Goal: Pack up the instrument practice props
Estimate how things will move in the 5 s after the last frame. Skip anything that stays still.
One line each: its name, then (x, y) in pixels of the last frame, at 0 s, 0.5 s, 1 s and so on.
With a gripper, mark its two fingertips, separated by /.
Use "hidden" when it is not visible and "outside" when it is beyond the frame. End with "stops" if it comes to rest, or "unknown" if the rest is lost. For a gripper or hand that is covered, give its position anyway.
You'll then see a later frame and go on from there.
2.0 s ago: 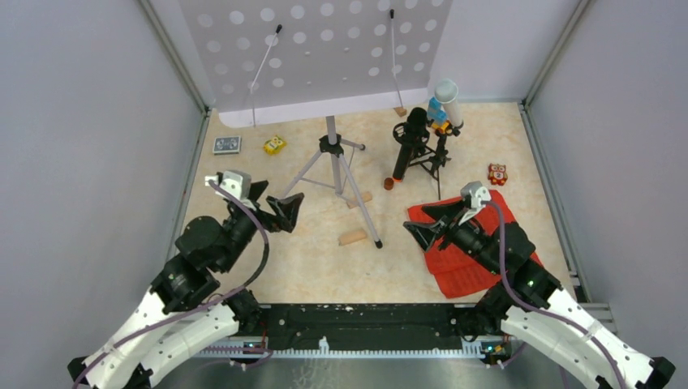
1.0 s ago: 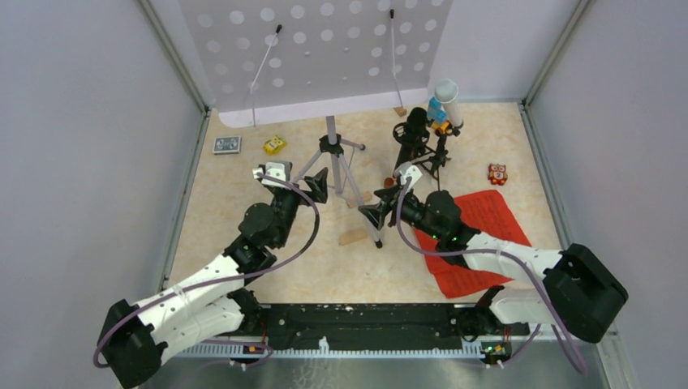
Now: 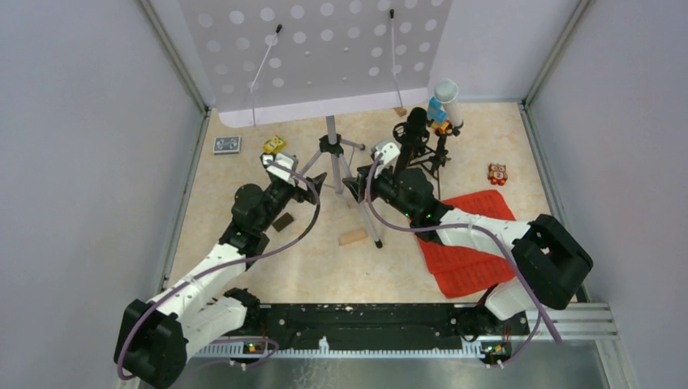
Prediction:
white perforated tripod music stand: (327, 95) (327, 95) (321, 96) (311, 99) (309, 99) (312, 95) (311, 98) (298, 107) (295, 112) (293, 117) (292, 120)
robot's left gripper: (296, 157)/(325, 172) (298, 158)/(326, 174) (297, 154)/(325, 170) (296, 143)/(325, 157) (300, 124)/(326, 133) (322, 117)/(327, 120) (334, 125)/(339, 130) (313, 129)/(316, 134) (316, 144)/(319, 149) (316, 150)/(318, 156) (316, 152)/(318, 158)
robot's right gripper: (343, 179)/(356, 169) (342, 182)/(347, 178) (344, 181)/(346, 180) (328, 187)/(330, 185) (324, 189)/(330, 186) (322, 189)/(328, 185) (312, 215)/(326, 201) (344, 224)/(356, 204) (328, 197)/(334, 172) (312, 201)/(311, 177) (295, 199)/(294, 189)

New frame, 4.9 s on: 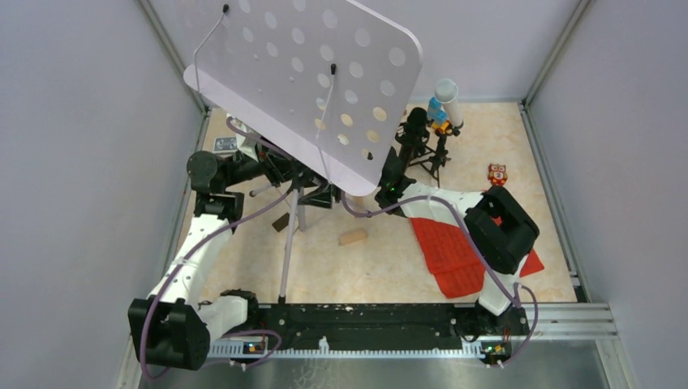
white perforated tripod music stand: (292, 120) (285, 117) (278, 114) (270, 111) (262, 108) (263, 106) (265, 104) (262, 101) (243, 102) (230, 100) (248, 94)
robot's left gripper: (316, 152)/(318, 158) (315, 153)/(317, 159) (302, 134)/(310, 152) (298, 128)/(309, 148) (286, 113)/(307, 139) (277, 113)/(301, 137) (275, 123)/(297, 142) (281, 122)/(301, 143) (288, 122)/(305, 143) (297, 130)/(305, 142) (305, 136)/(308, 141)
robot's right gripper: (296, 202)/(294, 189) (292, 192)/(291, 188) (302, 190)/(303, 186) (307, 184)/(309, 180) (304, 182)/(307, 178) (303, 184)/(307, 180) (307, 179)/(311, 176) (301, 176)/(304, 173) (297, 171)/(301, 168) (293, 172)/(298, 170) (298, 185)/(323, 173)

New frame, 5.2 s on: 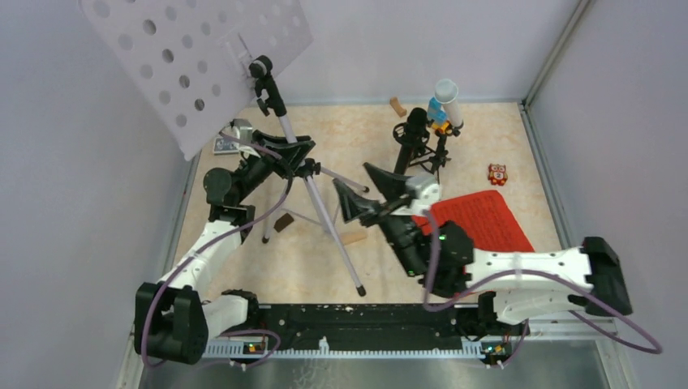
white perforated tripod music stand: (255, 91) (272, 105) (278, 117) (282, 125) (282, 114) (282, 105) stops
robot's left gripper: (310, 137)/(313, 141) (323, 159)/(325, 164) (332, 175)/(335, 182) (330, 157)/(341, 185) (321, 152)/(339, 180) (306, 146)/(330, 169) (308, 146)/(331, 165) (306, 146)/(330, 162) (307, 142)/(328, 159) (320, 147)/(325, 152) (321, 149)/(325, 154)
robot's right gripper: (336, 178)/(363, 163) (362, 225)/(379, 209) (338, 273)/(350, 251) (320, 257)/(326, 251) (317, 229)/(318, 228) (319, 234)/(335, 224) (352, 228)/(372, 224) (353, 189)/(364, 192) (346, 181)/(353, 184) (334, 178)/(339, 181) (327, 172)/(330, 175)

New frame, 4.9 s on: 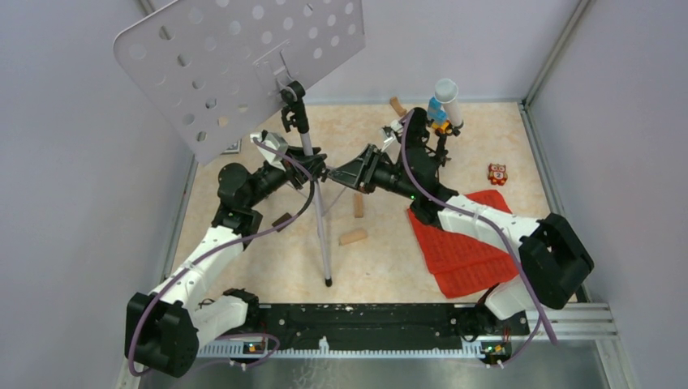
robot's right gripper: (328, 173)/(332, 176) (322, 172)/(323, 172) (319, 174)/(320, 174) (320, 185)/(320, 184) (323, 190)/(323, 190) (328, 217)/(333, 199) (346, 183)/(358, 178) (328, 179)/(333, 186) (328, 172)/(330, 178) (322, 174)/(322, 175) (314, 176)/(315, 176)

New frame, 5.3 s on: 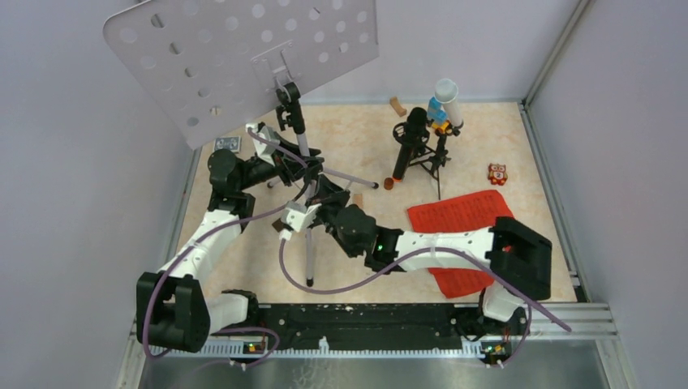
robot's left gripper: (322, 152)/(324, 158) (322, 150)/(324, 156) (321, 148)/(324, 153) (322, 148)/(324, 153) (322, 147)/(324, 153) (322, 147)/(324, 153) (321, 146)/(323, 151) (323, 149)/(326, 155) (324, 148)/(326, 154) (318, 139)/(329, 162) (314, 136)/(328, 163)
robot's right gripper: (318, 182)/(318, 181) (307, 207)/(308, 198) (333, 199)/(353, 181) (340, 166)/(350, 171) (326, 170)/(328, 175) (322, 167)/(323, 168) (319, 167)/(319, 167) (319, 175)/(319, 175) (324, 218)/(323, 215) (333, 209)/(341, 195) (349, 213)/(363, 202)

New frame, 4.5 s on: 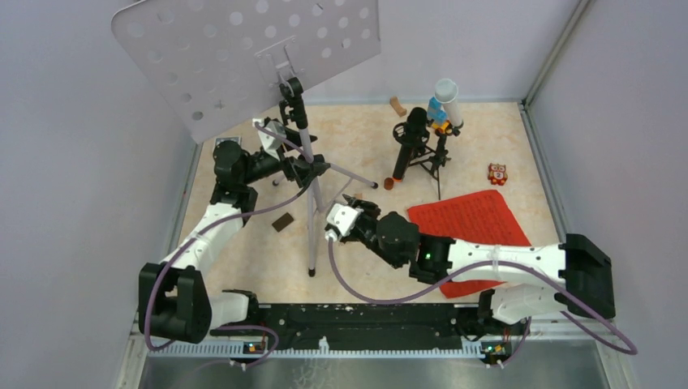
white perforated tripod music stand: (281, 97) (281, 97) (281, 97) (281, 97) (281, 98) (291, 100) (303, 101) (304, 109) (300, 109) (299, 110) (307, 109)
robot's left gripper: (317, 138)/(330, 163) (313, 136)/(328, 163) (283, 149)/(308, 171) (289, 189)/(309, 204) (307, 200)/(320, 210) (325, 205)/(326, 206) (332, 198)/(332, 199) (330, 205)/(341, 214) (335, 210)/(337, 212) stops
robot's right gripper: (334, 209)/(342, 196) (350, 211)/(364, 200) (344, 192)/(356, 178) (326, 179)/(337, 161) (322, 165)/(326, 159) (326, 165)/(329, 160) (333, 165)/(337, 161) (329, 176)/(333, 172) (337, 185)/(349, 173) (328, 190)/(349, 170) (314, 186)/(335, 165)

